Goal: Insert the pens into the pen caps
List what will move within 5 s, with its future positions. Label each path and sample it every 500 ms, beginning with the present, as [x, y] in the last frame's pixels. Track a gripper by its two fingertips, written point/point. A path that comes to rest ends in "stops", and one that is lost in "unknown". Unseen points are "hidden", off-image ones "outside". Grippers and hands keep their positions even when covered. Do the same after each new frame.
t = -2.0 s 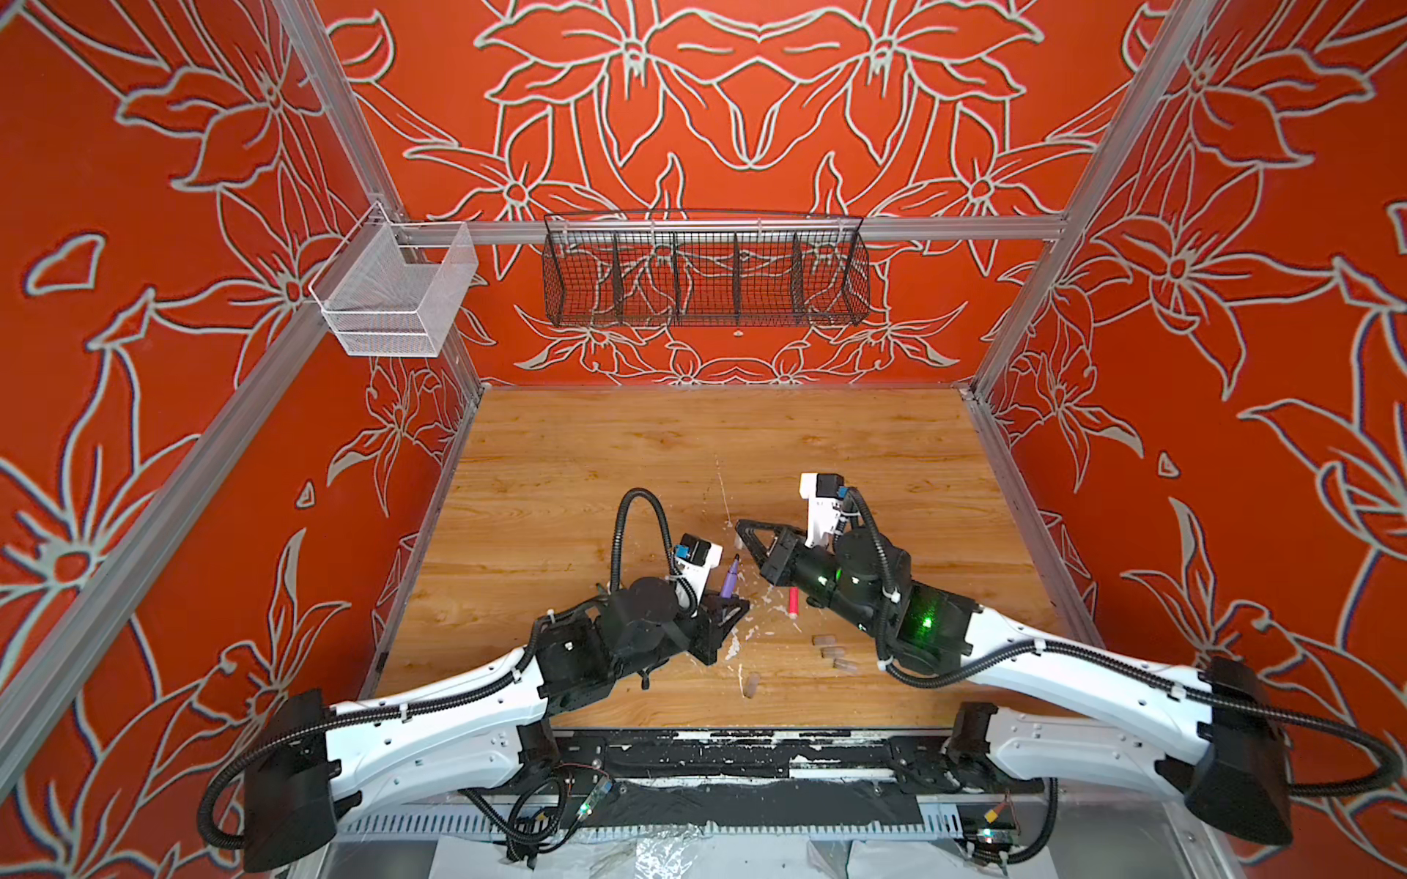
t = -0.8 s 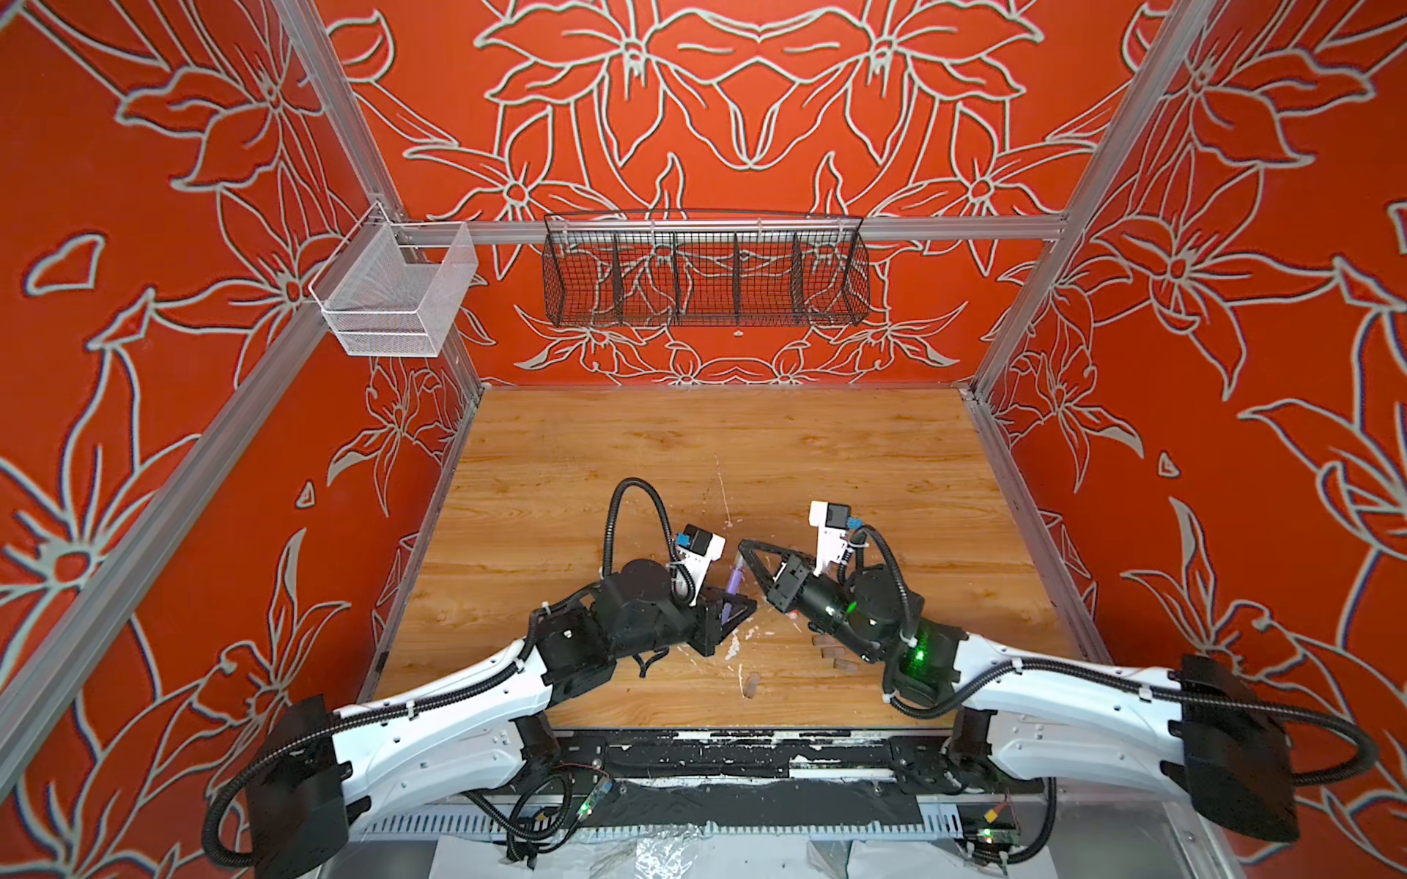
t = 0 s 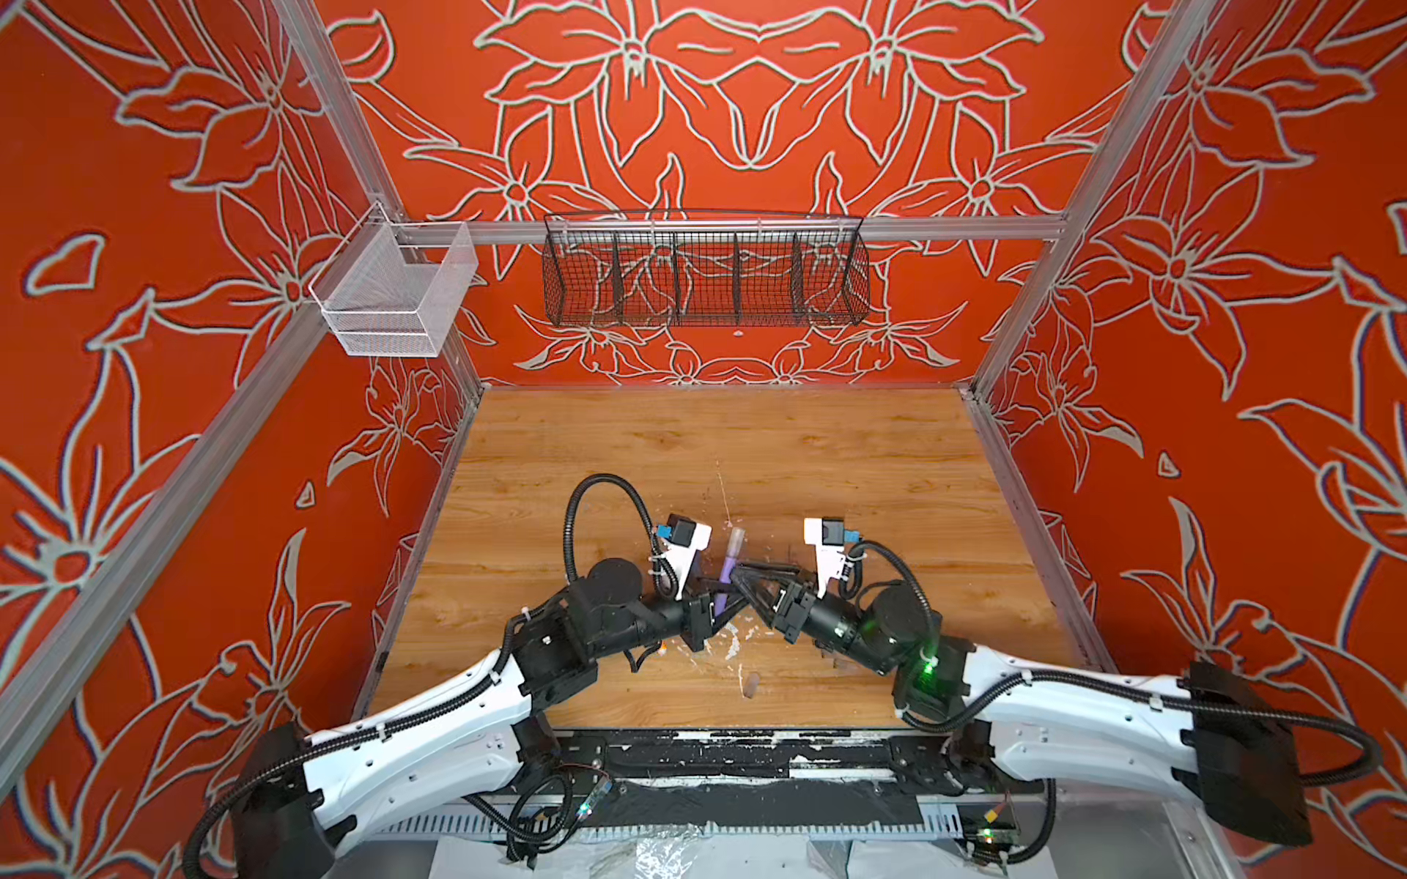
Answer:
purple pen: [725, 578] [725, 580] [725, 587] [725, 585] [728, 578] [729, 565] [730, 558] hidden hidden hidden [756, 593]
clear pen cap: [736, 538] [736, 541] [737, 552] [737, 550] [742, 543] [745, 533] [747, 527] hidden hidden hidden [754, 624]
left gripper: [745, 596]/[736, 587] [754, 593]/[743, 587] [752, 602]/[741, 596] [753, 600]/[742, 593] [755, 593]/[744, 584] [759, 581]/[748, 570] [765, 577]/[753, 567] [775, 587]/[760, 579] [785, 596]/[768, 591] [784, 602]/[766, 598] [781, 595]/[756, 595]
right gripper: [739, 565]/[732, 576] [776, 547]/[761, 565] [751, 534]/[737, 544] [737, 526]/[729, 534] [744, 518]/[737, 527] [752, 505]/[745, 513] [770, 508]/[767, 522] [806, 536]/[809, 565] [841, 564]/[851, 607] [841, 574]/[854, 620] [838, 574]/[851, 620]

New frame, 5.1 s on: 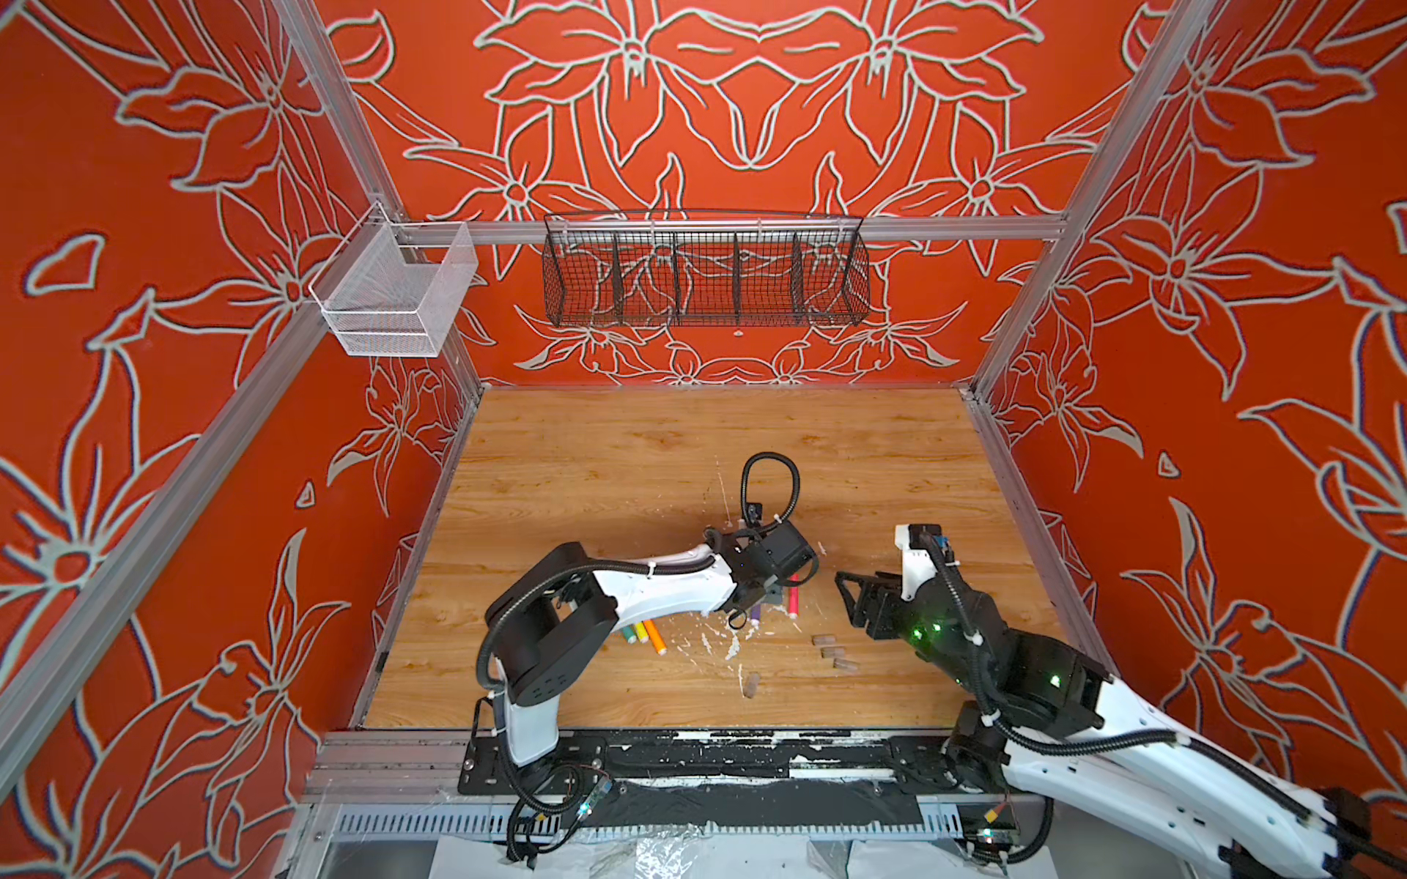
blue pen: hidden hidden hidden hidden [725, 543] [739, 565] [742, 572] [726, 566] [703, 558] [660, 556] [648, 563]
left gripper: [780, 593]/[754, 593] [749, 597]/[724, 596] [729, 596]/[706, 593] [732, 583]/[715, 580] [736, 570]/[723, 566] [741, 585]/[732, 580] [746, 587]/[736, 583] [735, 581]/[723, 577] [717, 573]/[704, 569] [675, 571]/[662, 568] [664, 576]/[651, 574]
right gripper: [838, 574]/[851, 620] [828, 579]/[842, 622] [814, 578]/[828, 619] [790, 565]/[807, 603] [765, 553]/[786, 587] [740, 540]/[760, 566] [736, 536]/[752, 557] [743, 547]/[761, 571] [752, 563]/[773, 592] [749, 634]/[768, 668] [738, 667]/[749, 700]

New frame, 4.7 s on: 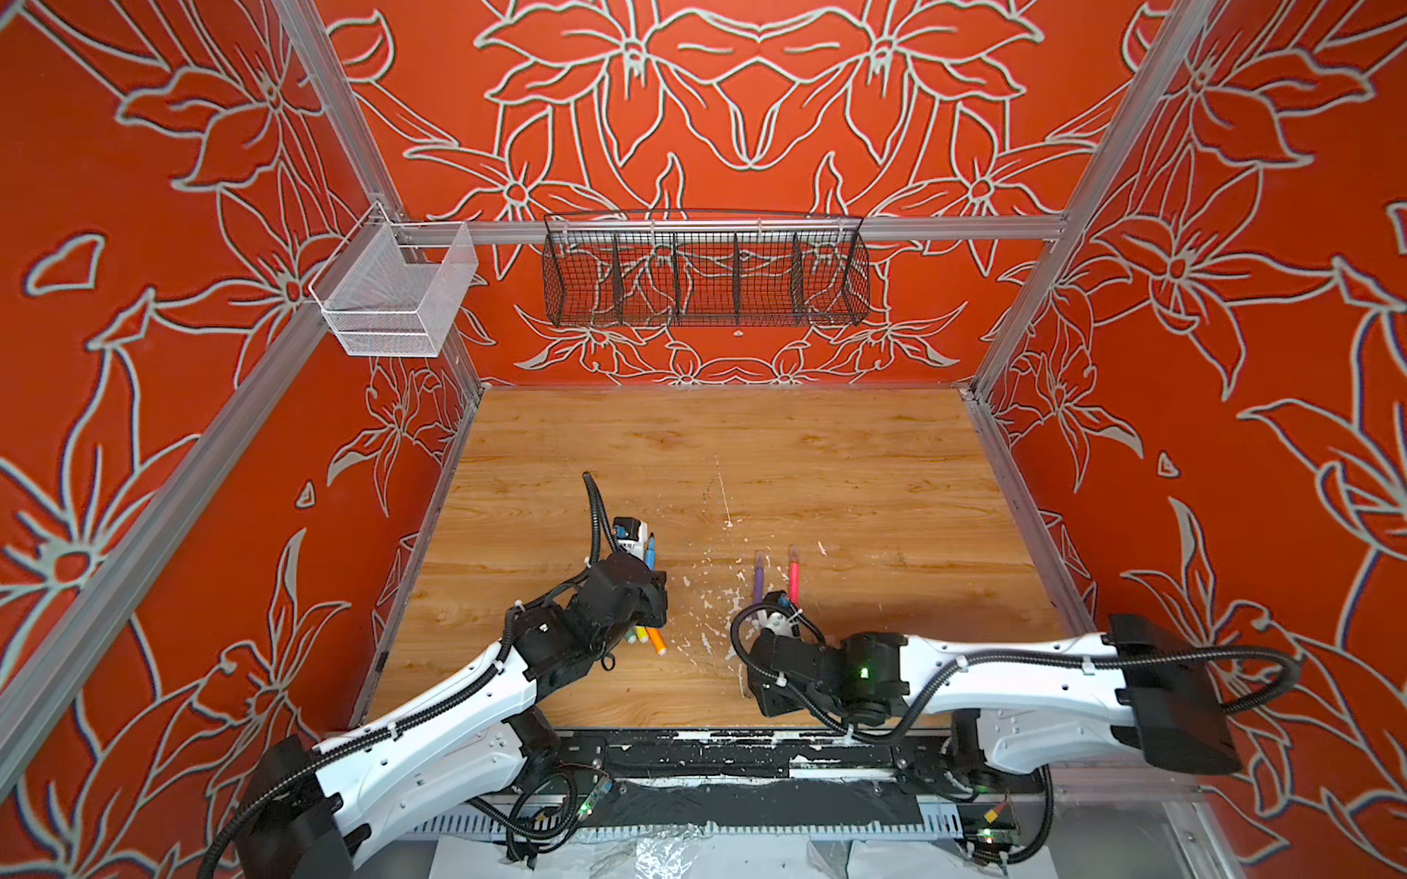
blue pen: [648, 563] [648, 563] [648, 563] [650, 564] [664, 568] [696, 574] [713, 574] stops
clear pen cap: [750, 686] hidden hidden hidden hidden [750, 540] [732, 528] [730, 530] [728, 531] stops
left gripper: [664, 576]/[651, 574] [664, 576]/[651, 574] [664, 578]/[651, 575] [667, 580]/[654, 576] [685, 582]/[670, 579] [719, 589]/[706, 585] [739, 589]/[726, 585] stops
right gripper: [745, 666]/[756, 701] [732, 668]/[743, 699] [736, 677]/[743, 691] [736, 676]/[743, 686] [757, 602]/[761, 612] [748, 535]/[750, 544] [732, 521]/[732, 530] [729, 523]/[729, 532] stops

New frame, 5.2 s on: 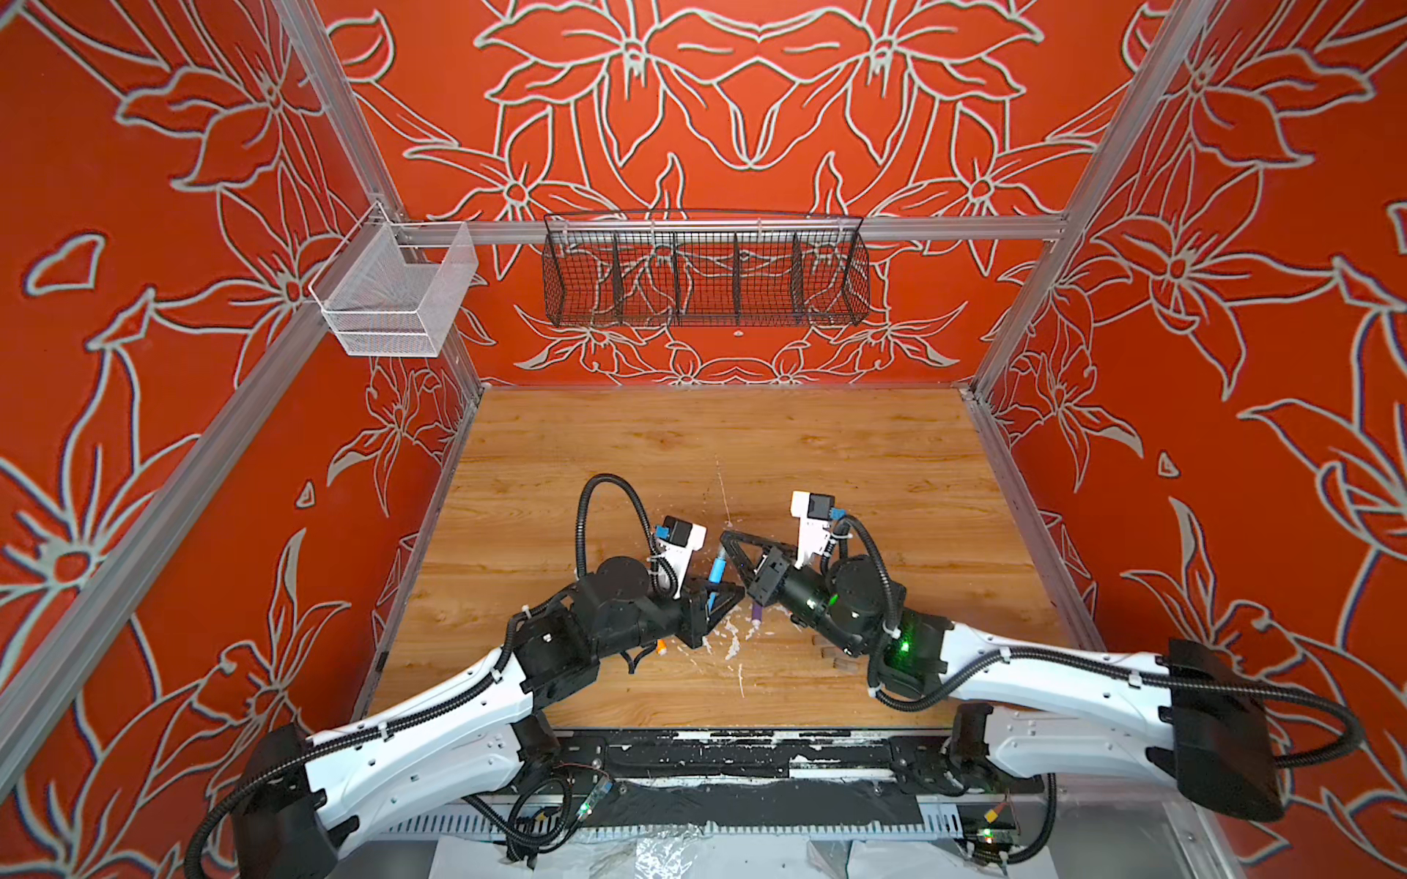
blue pen: [714, 578] [712, 575] [710, 571] [711, 570] [713, 561] [708, 544] [701, 543] hidden hidden hidden [728, 607]
clear pen cap: [723, 541] [722, 536] [721, 532] [721, 533] [724, 524] [719, 506] [712, 503] hidden [728, 639] stops
left gripper: [743, 591]/[732, 585] [742, 585]/[731, 579] [741, 580]/[730, 574] [741, 580]/[731, 573] [742, 574]/[731, 565] [736, 555]/[725, 546] [733, 560]/[721, 552] [744, 590]/[730, 586] [754, 606]/[736, 604] [748, 595]/[725, 591] [741, 586]/[712, 582]
right gripper: [723, 532]/[721, 541] [736, 519]/[725, 528] [744, 508]/[726, 517] [713, 514]/[703, 522] [716, 504]/[708, 514] [715, 489]/[707, 500] [733, 512]/[726, 529] [792, 537]/[809, 583] [833, 546]/[842, 592] [824, 554]/[836, 599] [815, 563]/[830, 607]

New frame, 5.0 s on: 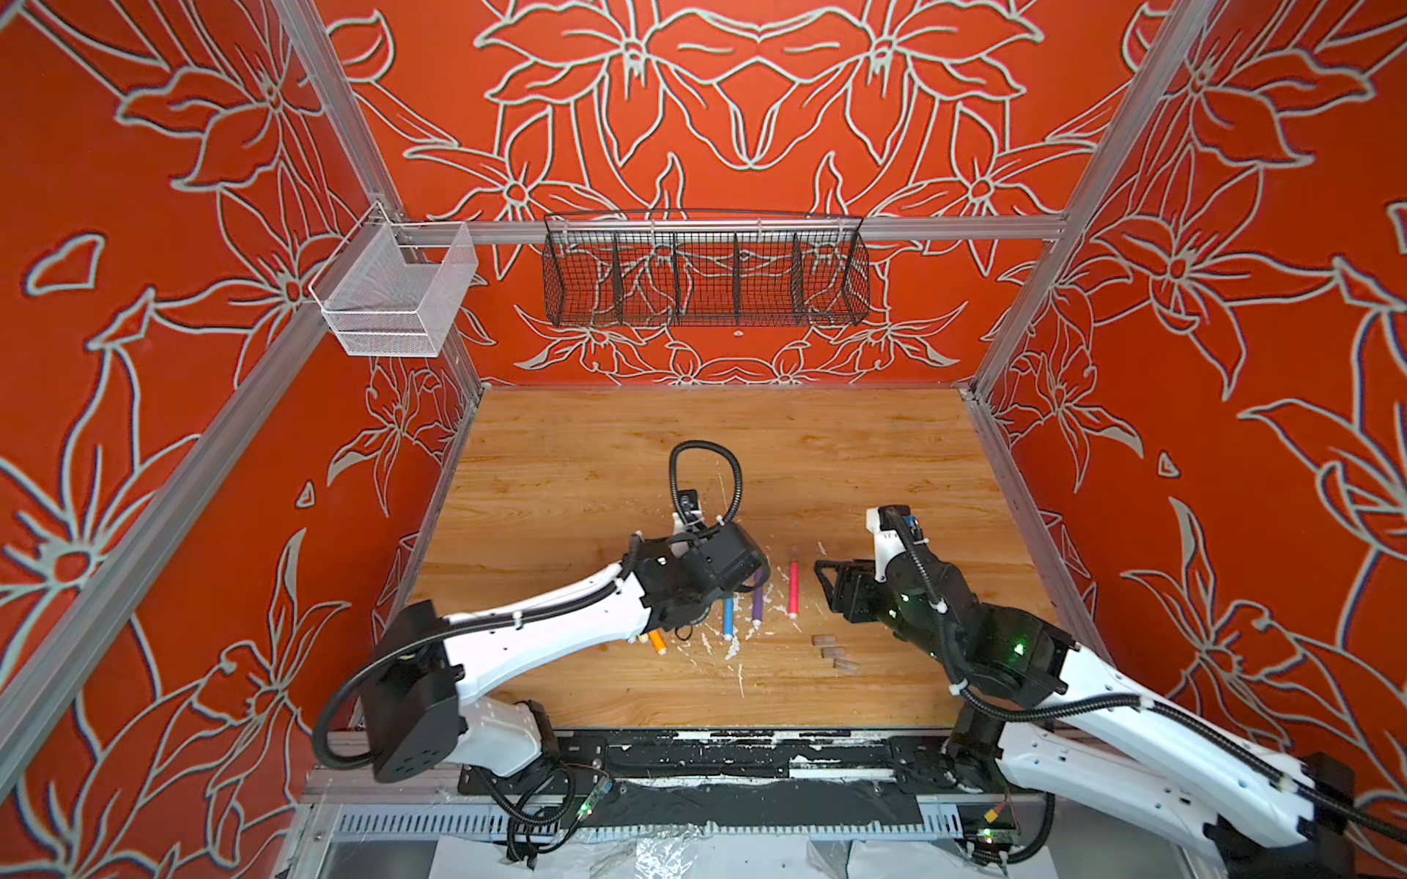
orange pen: [651, 628] [651, 628] [651, 628] hidden hidden [723, 567] [725, 572] [727, 577] [720, 573] stops
left gripper: [743, 585]/[714, 580] [707, 607]/[679, 601] [685, 621]/[658, 614] [685, 620]/[666, 614] [700, 610]/[687, 605] [722, 590]/[711, 585] [734, 587]/[723, 583] [741, 589]/[730, 585] [735, 586]/[722, 581] stops
right gripper: [816, 563]/[831, 607] [799, 567]/[816, 608] [789, 569]/[807, 609] [790, 569]/[808, 609] [785, 564]/[804, 605] [732, 552]/[753, 584] [719, 547]/[740, 574] [727, 546]/[744, 570] [780, 592]/[797, 618] [804, 619]/[819, 644] [811, 630]/[822, 655]

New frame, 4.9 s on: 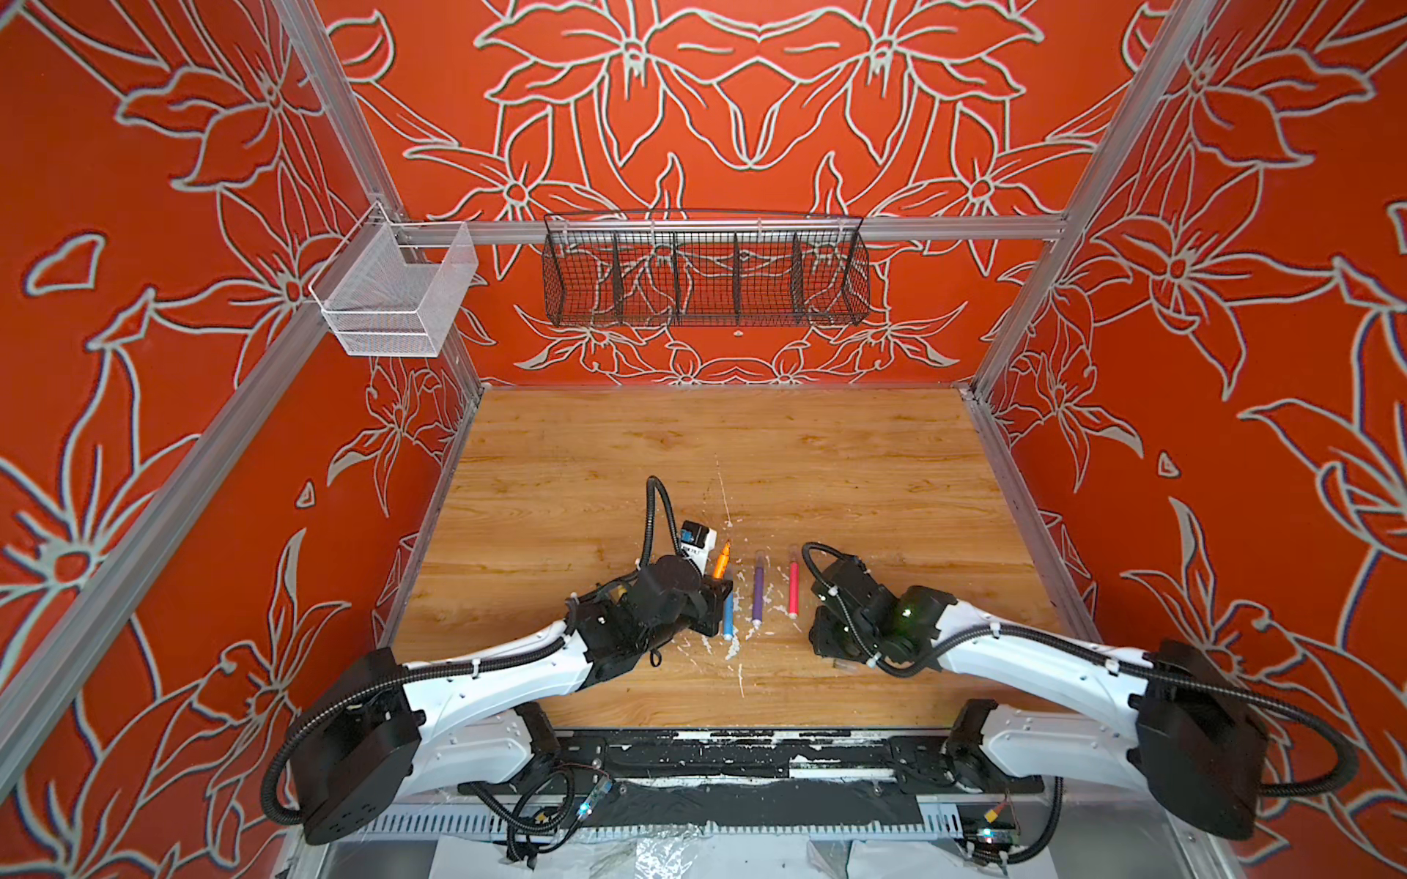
orange pen: [717, 571] [717, 571] [717, 570] [720, 569] [727, 567] [750, 586] [759, 589] [758, 588] [755, 586] [750, 578] [743, 569]
clear pen cap: hidden hidden hidden hidden hidden [792, 547] [781, 535] [775, 540] [771, 545] [765, 539] [756, 527]
left gripper: [732, 585]/[719, 580] [732, 585]/[719, 580] [731, 584]/[718, 579] [733, 582]/[720, 578] [740, 582]/[727, 578] [766, 600]/[755, 596] [774, 606]/[763, 602] [774, 603]/[763, 599] [775, 600]/[764, 594] [773, 590]/[763, 583] [767, 578]/[759, 571]
right gripper: [811, 631]/[822, 655] [810, 628]/[822, 653] [812, 631]/[822, 647] [811, 630]/[818, 641] [801, 623]/[808, 634] [790, 542]/[794, 551] [779, 529]/[781, 537] [773, 533]/[775, 542] [769, 536]/[770, 545] [775, 533]/[769, 541] [791, 523]/[772, 530]

